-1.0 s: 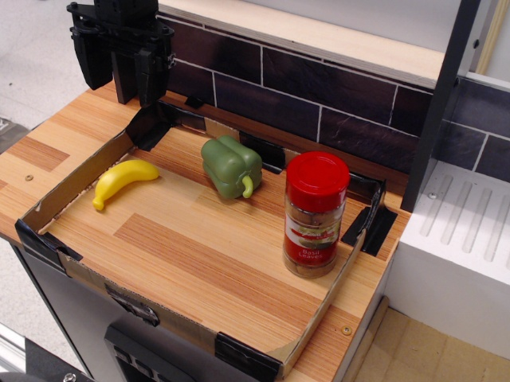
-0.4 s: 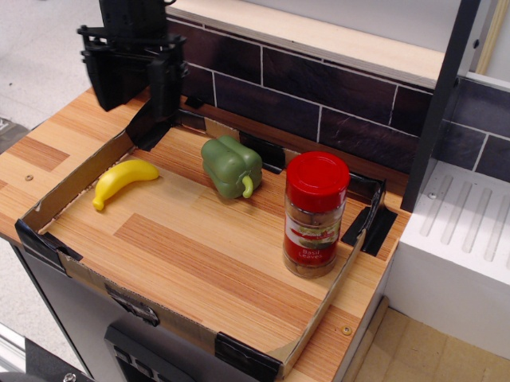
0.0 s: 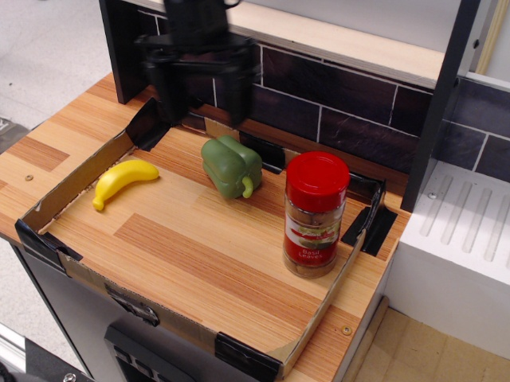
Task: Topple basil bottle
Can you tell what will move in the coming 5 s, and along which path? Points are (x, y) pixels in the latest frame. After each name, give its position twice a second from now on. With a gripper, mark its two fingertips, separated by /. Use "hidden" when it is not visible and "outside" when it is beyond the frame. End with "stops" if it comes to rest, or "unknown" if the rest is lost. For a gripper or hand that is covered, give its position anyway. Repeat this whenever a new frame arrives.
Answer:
basil bottle with red cap: (314, 216) (314, 216) (314, 216) (314, 216) (314, 218) (315, 220) (304, 224) (282, 229) (252, 208) (282, 210) (292, 213)
black robot gripper: (176, 121)/(237, 123) (212, 111)/(284, 113) (240, 125)/(314, 127) (268, 138)/(343, 140) (276, 161)/(353, 167) (278, 187)/(357, 197) (268, 193)/(343, 208) (247, 199)/(313, 225) (226, 173)/(275, 205) (251, 171)/(297, 203) (257, 176)/(297, 209)

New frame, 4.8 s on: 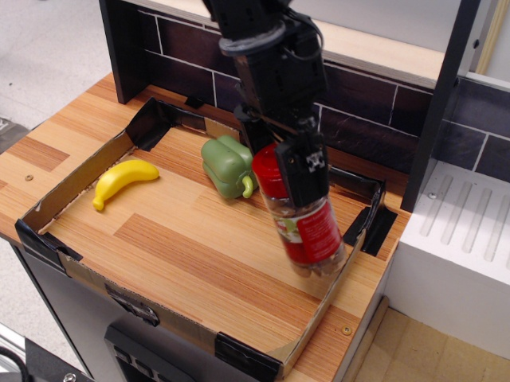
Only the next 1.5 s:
basil bottle with red cap: (300, 212) (280, 215) (260, 219) (240, 223)
black robot gripper: (267, 169)/(310, 202) (241, 185)/(279, 219) (216, 201)/(247, 236) (190, 217)/(216, 253)

